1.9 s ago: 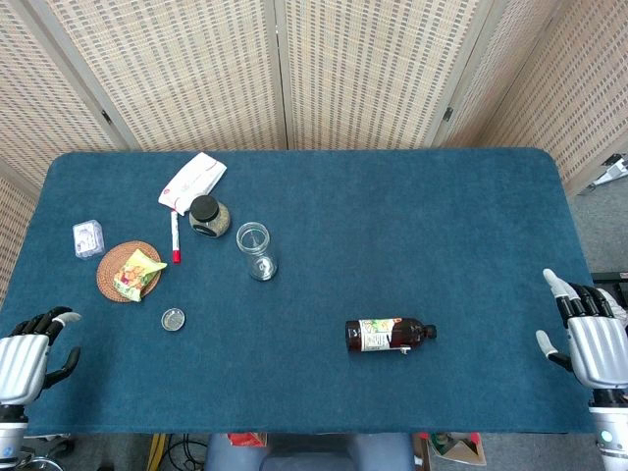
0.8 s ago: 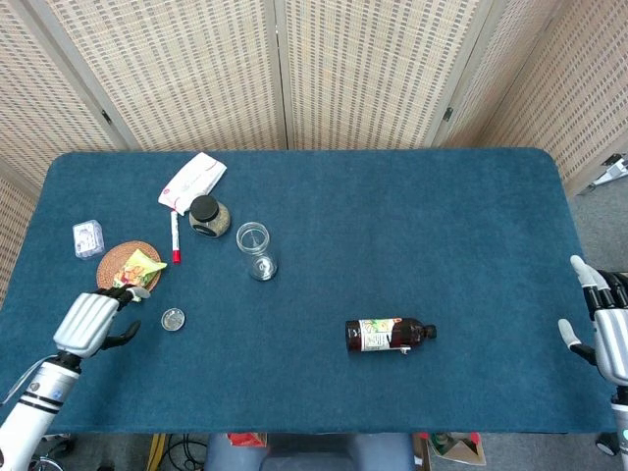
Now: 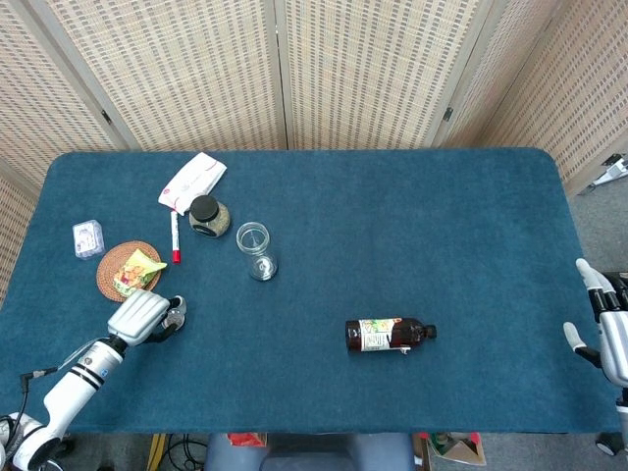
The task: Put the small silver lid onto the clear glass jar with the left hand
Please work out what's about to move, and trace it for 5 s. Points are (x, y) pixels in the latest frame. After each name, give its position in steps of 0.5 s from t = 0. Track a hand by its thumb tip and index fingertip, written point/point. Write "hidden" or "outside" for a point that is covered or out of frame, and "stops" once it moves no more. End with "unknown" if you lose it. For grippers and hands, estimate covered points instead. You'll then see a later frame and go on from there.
small silver lid: (173, 320) (173, 320) (173, 320) (173, 320) (170, 310) (177, 274) (208, 249) (245, 238) (254, 235) stops
left robot hand: (175, 327)/(182, 310) (177, 326)/(184, 311) (175, 325)/(180, 311) (173, 325)/(177, 312) (169, 314)/(171, 303) (175, 277)/(176, 267) (207, 250)/(209, 240) (243, 239)/(246, 228) (253, 235)/(257, 225) stops
right robot hand: (567, 325)/(580, 261) (572, 328)/(585, 264) (574, 329)/(588, 264) (578, 330)/(593, 266) (580, 331)/(597, 267) (580, 330)/(598, 266) (583, 330)/(601, 266) (589, 331)/(606, 267) (594, 335)/(614, 269) (597, 337)/(617, 271) (601, 338)/(621, 273)

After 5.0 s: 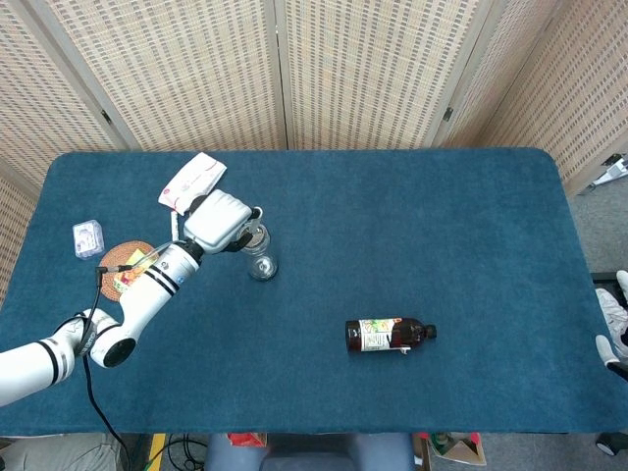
left robot hand: (250, 235)/(253, 228) (253, 236)/(267, 219) (240, 254)/(253, 234) (240, 263)/(255, 238) (239, 262)/(256, 238) (241, 264)/(255, 240) (241, 266)/(255, 242) (240, 268)/(255, 242) (237, 268)/(252, 243) (235, 267)/(249, 242) (233, 260)/(245, 236)

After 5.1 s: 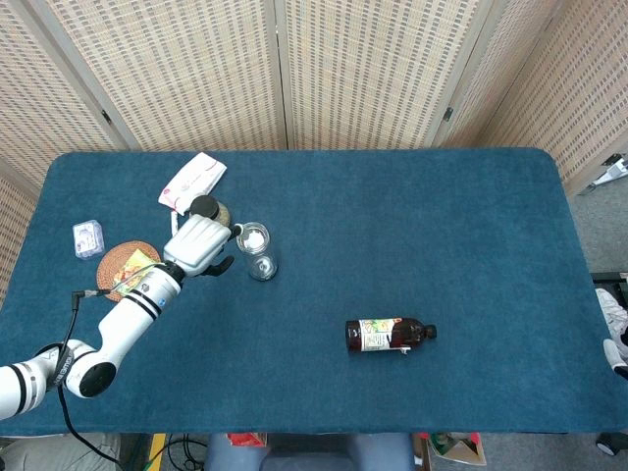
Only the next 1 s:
left robot hand: (232, 258)/(243, 234) (237, 249)/(248, 223) (178, 251)/(186, 220)

